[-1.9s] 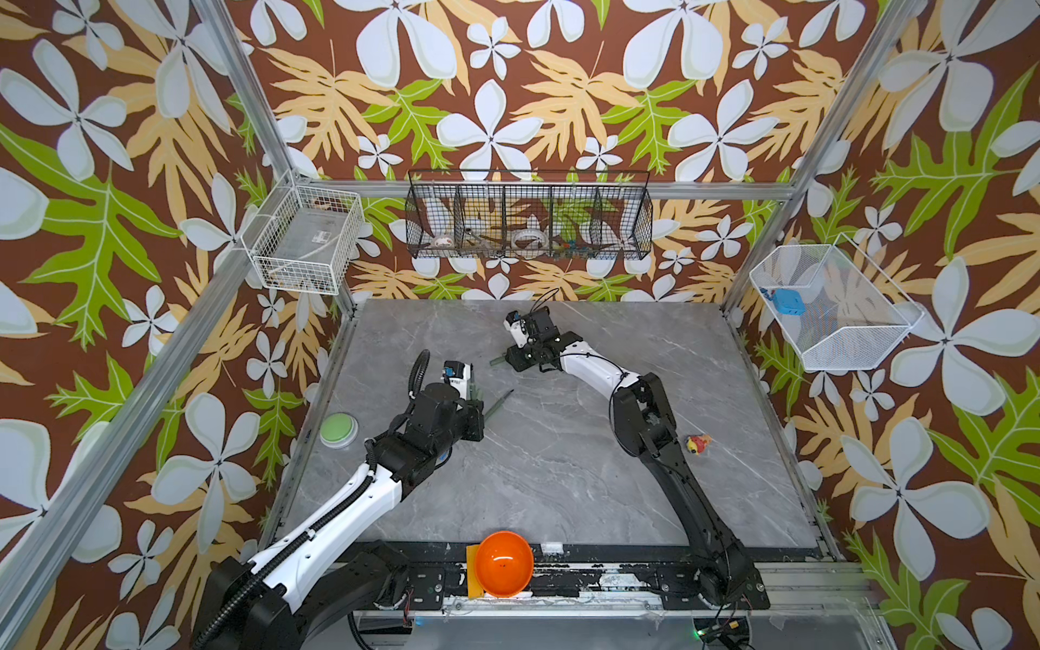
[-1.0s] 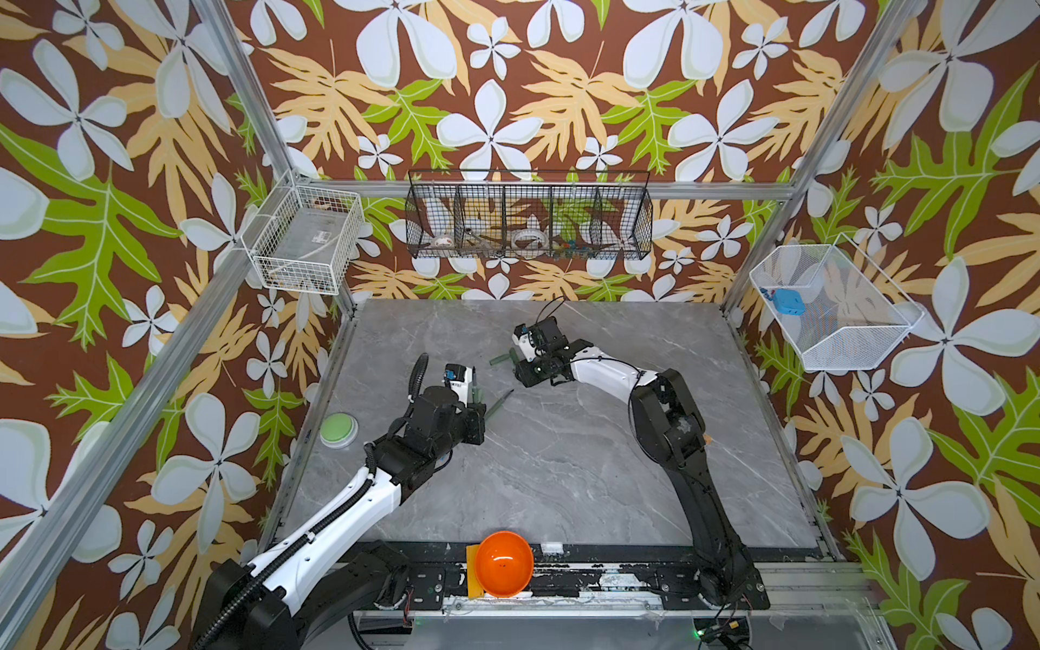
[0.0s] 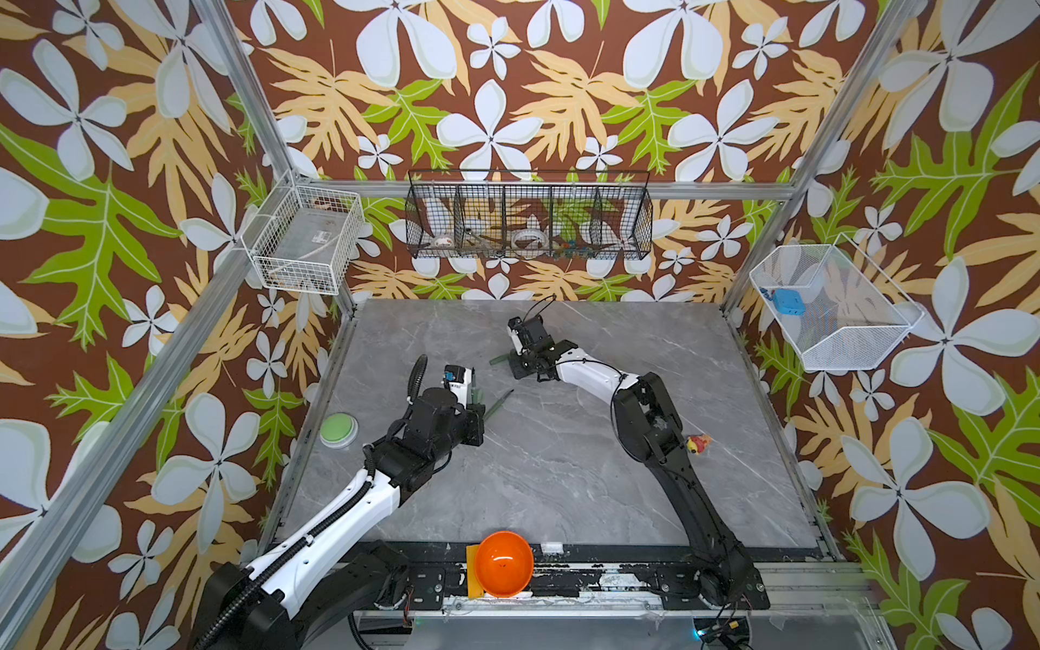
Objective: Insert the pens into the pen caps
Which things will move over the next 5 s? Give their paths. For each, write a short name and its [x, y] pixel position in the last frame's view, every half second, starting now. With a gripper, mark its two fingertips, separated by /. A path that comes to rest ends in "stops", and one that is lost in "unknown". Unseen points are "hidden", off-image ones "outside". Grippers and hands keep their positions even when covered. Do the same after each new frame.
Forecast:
green pen: [476, 403] [480, 398] [489, 398] [496, 401] [496, 401] [496, 401] [496, 401] [496, 401] [504, 406] [509, 409] [516, 406]
robot's left gripper: [480, 408]/[483, 409] [485, 410]/[489, 411] [494, 414]/[497, 415] [504, 420]/[508, 421] [505, 419]/[508, 421] [505, 420]/[508, 421] [504, 420]/[508, 421] [504, 420]/[507, 422] [508, 425]/[512, 427] [513, 425]/[517, 427] [519, 424]/[523, 426]
robot's right gripper: [518, 362]/[519, 362] [550, 403]/[557, 400] [563, 405]/[580, 397] [563, 427]/[574, 415] [568, 418]/[581, 407] [566, 414]/[580, 404] [561, 419]/[575, 408] [566, 419]/[581, 408] [564, 417]/[580, 409] [569, 421]/[582, 417] [574, 418]/[580, 416]

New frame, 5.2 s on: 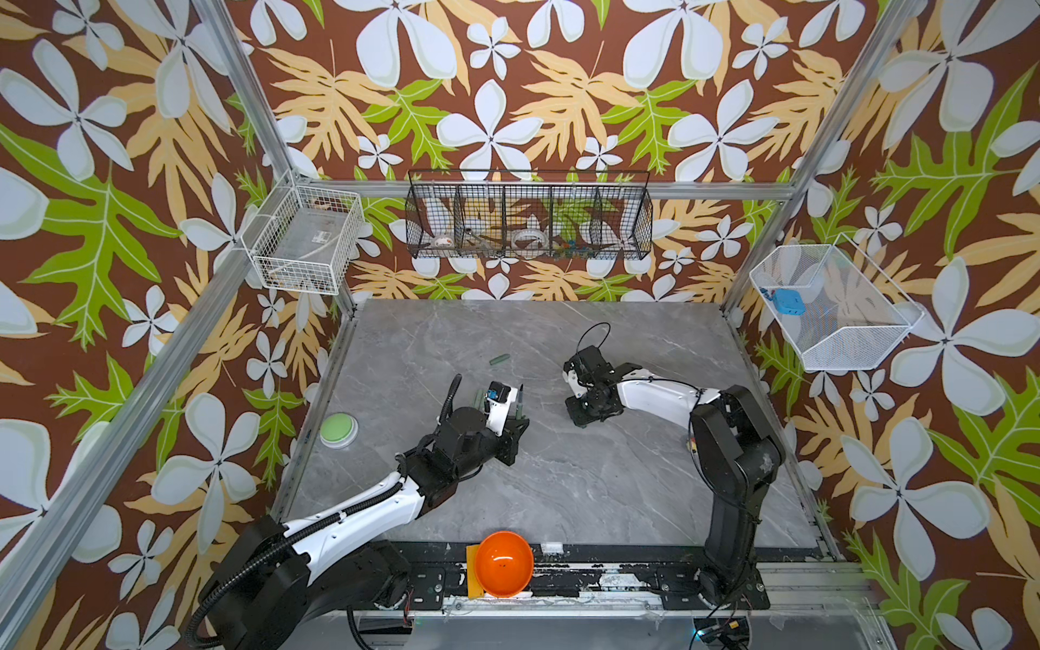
green pen: [520, 405] [538, 398] [554, 396] stops
green pen cap: hidden [579, 385] [572, 359] [572, 348] [570, 353] stops
robot's left gripper: [524, 421]/[528, 423] [544, 414]/[547, 416] [561, 414]/[564, 417] [568, 422]/[570, 424] stops
robot's right gripper: [575, 417]/[580, 415] [575, 390]/[579, 388] [567, 359]/[570, 357] [569, 347]/[571, 345] [567, 353]/[569, 351] stops

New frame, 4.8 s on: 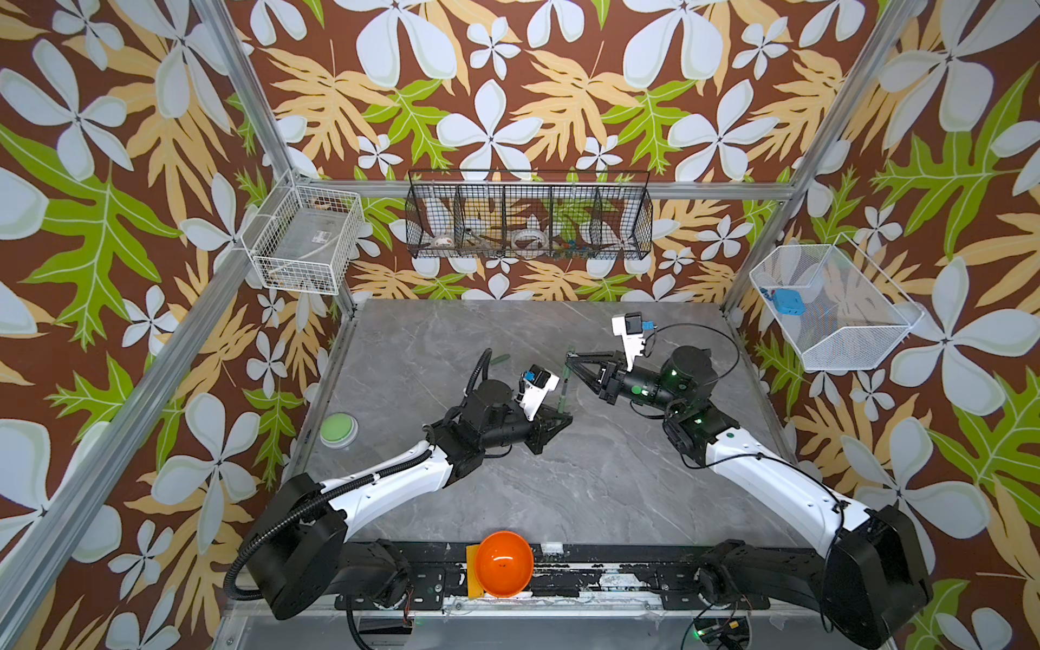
green pen: [562, 396] [562, 398] [562, 398] [563, 397] [564, 396] [565, 393] [568, 386] [566, 389] [565, 388] [565, 378] [563, 367]
robot's left gripper: [569, 418]/[571, 420] [568, 419]/[571, 421] [568, 419]/[571, 422] [568, 419]/[571, 421] [569, 419]/[571, 421] [570, 415]/[573, 418] [574, 404]/[576, 407] [570, 411]/[573, 413] [570, 411]/[572, 413] [570, 404]/[573, 407] [569, 386]/[572, 389]
robot's right gripper: [568, 360]/[569, 357] [568, 360]/[570, 357] [571, 359]/[574, 356] [569, 362]/[572, 359] [571, 363]/[573, 361] [569, 370]/[571, 367] [565, 383]/[574, 372] [565, 366]/[572, 357] [561, 366]/[567, 359] [563, 362]/[563, 362] [563, 351]/[564, 350]

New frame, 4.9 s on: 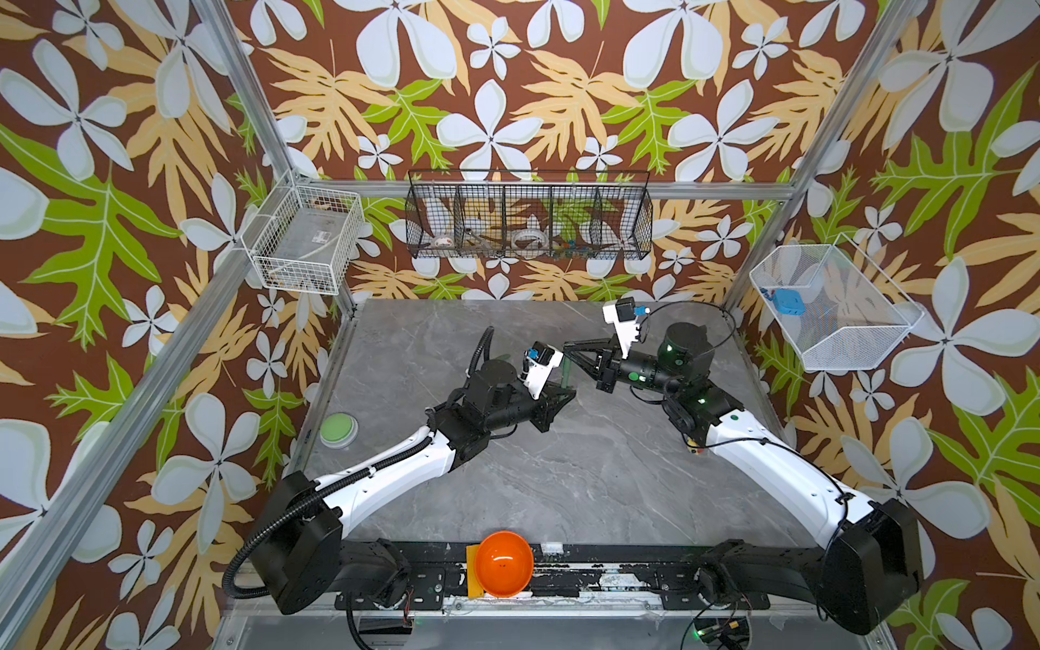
green pen: [565, 372] [556, 353] [553, 353] [556, 369] [559, 370] [563, 365] [538, 360] [492, 359] hidden hidden [445, 426]
green pen cap: [567, 354] [556, 333] [553, 333] [556, 350] [560, 353] [564, 347] [539, 342] [494, 341] hidden hidden hidden
robot's left gripper: [572, 389]/[574, 392] [564, 379]/[567, 381] [565, 354]/[568, 356] [567, 385]/[570, 388] [574, 391]/[577, 394] [571, 382]/[574, 384] [573, 379]/[575, 381] [483, 382]/[487, 383] [449, 426]/[452, 426] [441, 432]/[450, 431] [429, 424]/[456, 422]
robot's right gripper: [564, 352]/[564, 351] [558, 354]/[558, 353] [569, 353]/[569, 352] [565, 356]/[570, 346] [555, 358]/[558, 350] [554, 354]/[554, 352] [561, 350]/[562, 349] [587, 353]/[595, 345] [577, 365]/[584, 359] stops

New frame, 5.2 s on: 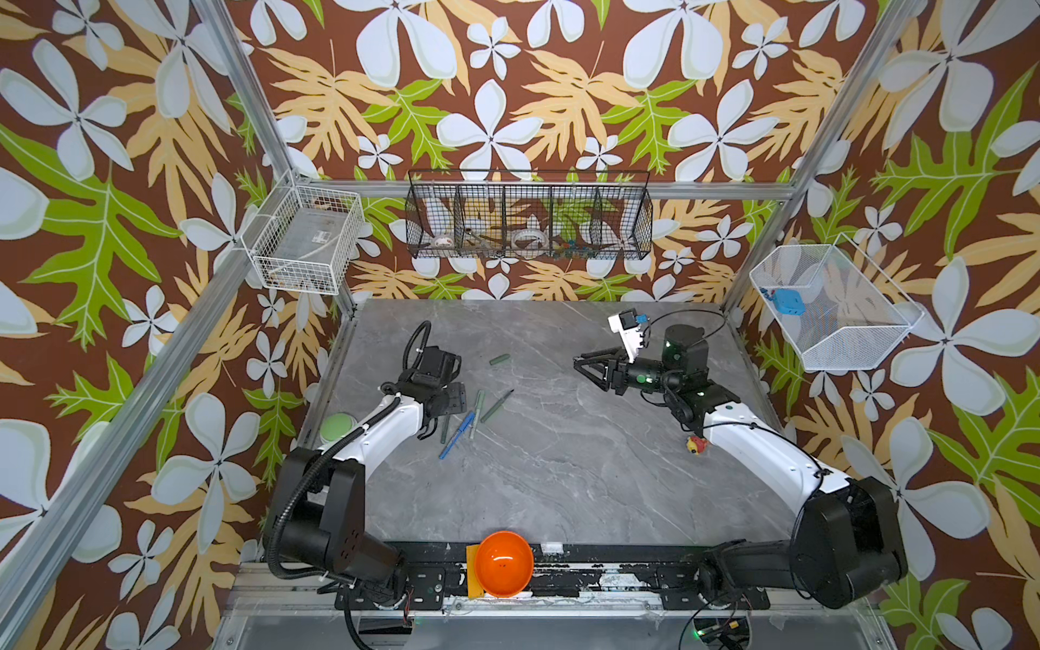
dark green pen: [497, 405] [497, 405] hidden hidden hidden [515, 401] [541, 400] [557, 404] [562, 403] [559, 401] [535, 387]
robot's left gripper: [428, 402]/[458, 398] [488, 394]/[515, 402] [492, 412]/[513, 421] [489, 412]/[508, 421] [494, 420]/[500, 423] [506, 419]/[508, 420] [539, 418]/[541, 419] [555, 423]/[558, 424] [547, 416]/[564, 421] [558, 420]/[565, 422] [554, 418]/[556, 419]
robot's right gripper: [575, 364]/[582, 358] [581, 376]/[589, 370] [597, 393]/[613, 392] [596, 396]/[613, 397] [595, 391]/[612, 393] [586, 394]/[602, 396] [559, 406]/[571, 411] [552, 396]/[554, 397] [553, 394]/[554, 394] [549, 393]/[550, 394] [543, 381]/[550, 384]

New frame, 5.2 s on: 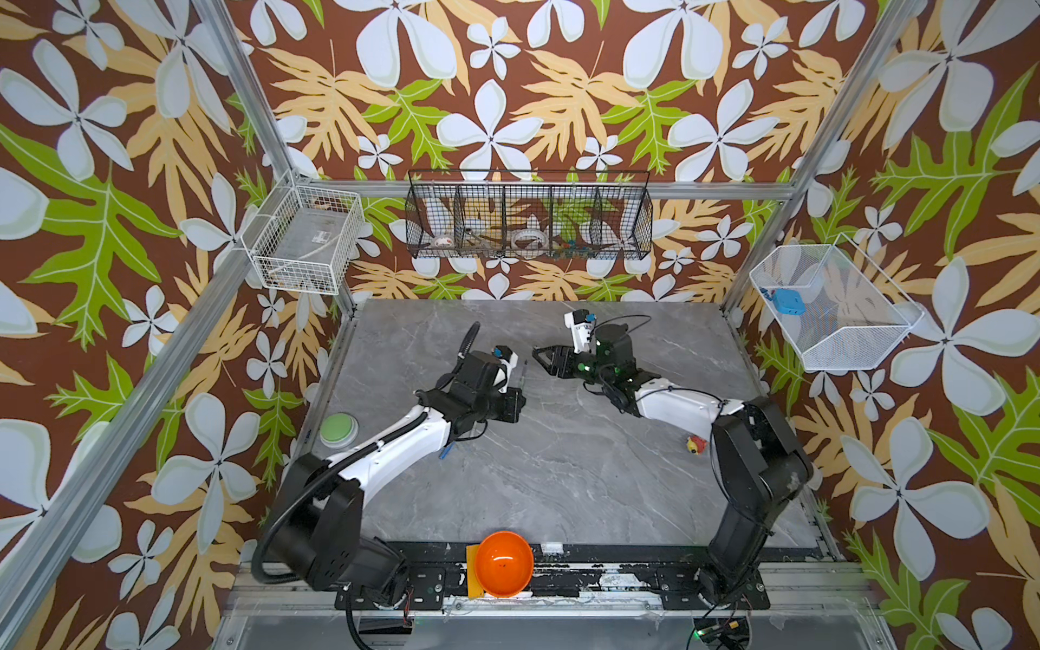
dark green pen: [523, 380] [484, 377] [478, 382] [478, 386] stops
robot's left gripper: [522, 402]/[525, 403] [481, 393]/[484, 393] [480, 403]/[484, 403] [479, 404]/[483, 405] stops
robot's right gripper: [534, 353]/[547, 353] [497, 353]/[516, 352] [492, 354]/[513, 351] [487, 355]/[509, 351] [506, 374]/[524, 368] [507, 378]/[525, 369] [499, 369]/[515, 362] [509, 368]/[513, 366] [521, 392]/[537, 385] [500, 371]/[515, 363] [502, 361]/[506, 359]

